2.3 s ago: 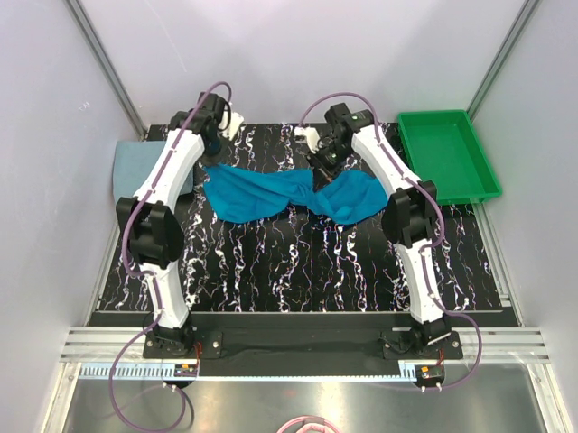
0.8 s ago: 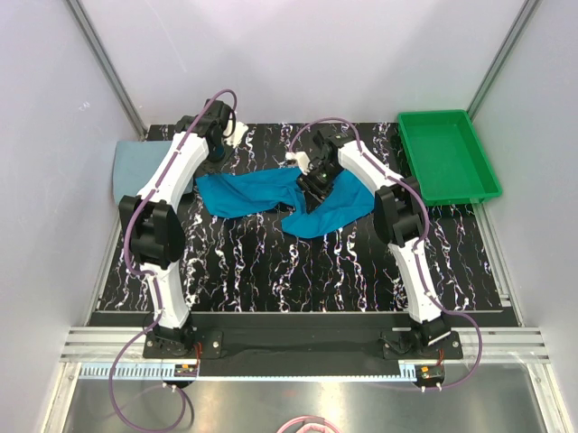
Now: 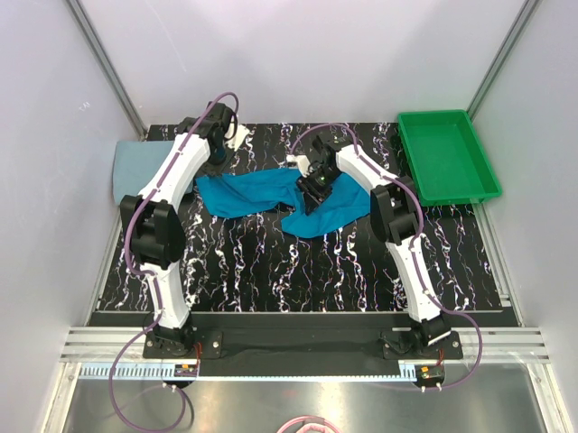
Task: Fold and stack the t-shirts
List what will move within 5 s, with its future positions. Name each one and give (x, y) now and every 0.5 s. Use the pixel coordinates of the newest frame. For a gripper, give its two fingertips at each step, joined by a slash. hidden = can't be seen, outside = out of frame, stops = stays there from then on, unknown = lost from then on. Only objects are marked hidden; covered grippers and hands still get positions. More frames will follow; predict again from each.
teal t-shirt: (293, 198) (293, 198) (293, 185) (294, 163) (312, 148) (312, 172) (289, 212) (283, 218) (302, 170) (319, 176) (310, 210)
robot's left gripper: (212, 177)/(212, 177) (212, 177)/(212, 177) (210, 154)/(210, 154) (196, 121)/(196, 121) (146, 93)/(146, 93) (104, 114)/(104, 114) (159, 118)/(159, 118) (183, 155)/(183, 155) (183, 114)/(183, 114) (127, 123)/(127, 123) (146, 122)/(146, 122)
robot's right gripper: (308, 214)/(311, 211) (311, 211)/(311, 211) (349, 141)/(349, 141) (378, 106)/(378, 106) (439, 71)/(439, 71) (520, 89)/(520, 89) (457, 93)/(457, 93) (399, 165)/(399, 165) (422, 94)/(422, 94) (497, 143)/(497, 143) (541, 118)/(541, 118)

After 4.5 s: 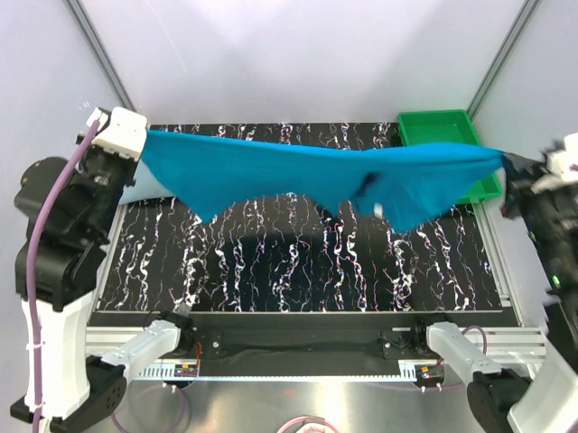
teal t-shirt: (319, 176) (310, 211) (304, 221) (300, 215) (297, 208) stops
robot's left gripper: (125, 128)/(125, 128) (157, 123)/(157, 123) (191, 173)/(191, 173) (198, 155)/(198, 155) (201, 158)/(201, 158) (200, 147)/(200, 147) (201, 147)/(201, 147) (201, 136)/(201, 136) (203, 131)/(203, 131) (191, 119)/(212, 134) (217, 147)/(243, 162)
robot's right gripper: (510, 150)/(510, 150) (522, 111)/(522, 111) (417, 162)/(417, 162) (404, 124)/(404, 124) (398, 138)/(398, 138) (395, 141)/(395, 141) (391, 132)/(391, 132) (391, 132)/(391, 132) (391, 130)/(391, 130) (377, 137)/(399, 126) (361, 146)/(384, 137)

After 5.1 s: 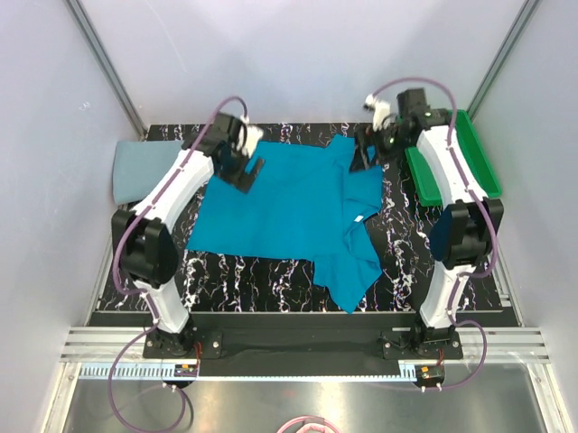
robot's left gripper: (223, 177)/(247, 191) (224, 224)/(246, 235) (229, 220)/(251, 229) (227, 220)/(249, 229) (227, 223)/(249, 232) (222, 225)/(244, 233) (219, 229)/(241, 236) (216, 232)/(238, 238) (215, 233)/(237, 240) (214, 236)/(236, 242) (219, 240)/(240, 248)
robot's right gripper: (350, 172)/(369, 166) (341, 235)/(357, 235) (353, 241)/(366, 238) (347, 236)/(359, 233) (349, 238)/(349, 238) (369, 233)/(369, 233) (392, 233)/(392, 233) (381, 202)/(401, 195) (343, 188)/(355, 191) (355, 179)/(366, 185) (359, 177)/(371, 184)

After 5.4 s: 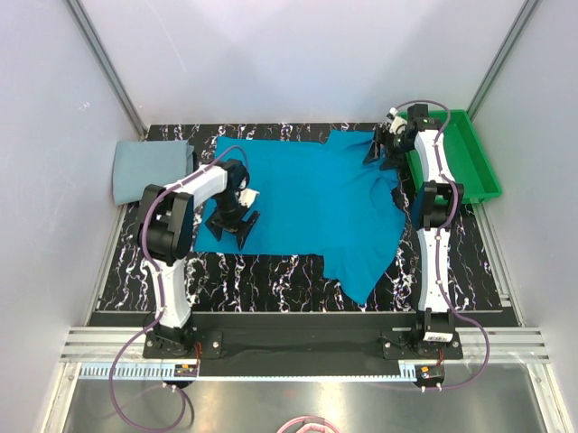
robot's left gripper: (221, 240)/(242, 249) (223, 219)/(245, 229) (202, 189)/(226, 208) (195, 205)/(213, 226) (191, 200)/(209, 221) (191, 206)/(209, 226) (190, 201)/(210, 221) (188, 206)/(208, 225) (188, 218)/(207, 237) (200, 233)/(217, 238) (196, 246)/(213, 245)
robot's right gripper: (365, 165)/(380, 169) (370, 162)/(386, 165) (385, 186)/(400, 171) (380, 275)/(380, 255) (377, 291)/(374, 272) (364, 299)/(359, 281) (363, 300)/(360, 285) (365, 286)/(365, 286) (366, 273)/(366, 273) stops

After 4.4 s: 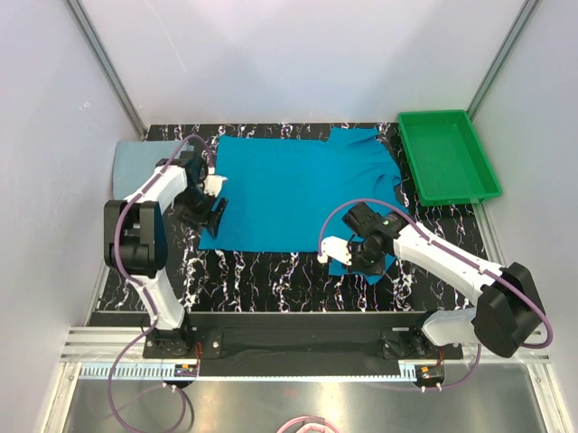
robot's left gripper: (198, 231)/(216, 237) (197, 245)/(213, 244) (200, 251)/(215, 249) (207, 249)/(207, 249) (201, 233)/(201, 233) (195, 234)/(195, 234) (194, 221)/(194, 221) (196, 203)/(196, 203) (200, 199)/(200, 199) (210, 198)/(210, 198) (214, 197)/(214, 197)
robot's right gripper: (367, 274)/(367, 274) (367, 274)/(367, 274) (367, 272)/(367, 272) (374, 263)/(374, 263) (391, 251)/(391, 251) (403, 243)/(403, 243) (394, 223)/(394, 223) (392, 185)/(392, 185) (387, 182)/(387, 182) stops

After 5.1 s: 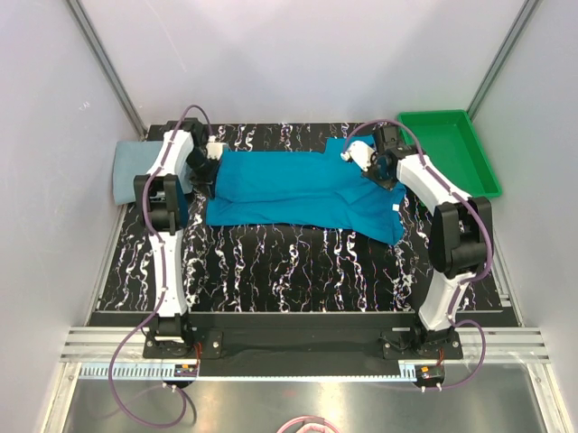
robot's left gripper: (214, 198)/(214, 198) (201, 178)/(222, 183) (213, 210)/(233, 213) (215, 213)/(234, 216) (215, 216)/(234, 218) (215, 216)/(234, 219) (213, 217)/(232, 220) (212, 217)/(230, 221) (227, 228)/(245, 232) (216, 228)/(234, 232) (210, 227)/(228, 231)
robot's right gripper: (387, 184)/(387, 184) (383, 182)/(393, 170) (389, 206)/(404, 200) (382, 231)/(391, 237) (382, 236)/(392, 242) (385, 234)/(394, 239) (391, 237)/(391, 237) (400, 238)/(400, 238) (401, 234)/(401, 234) stops

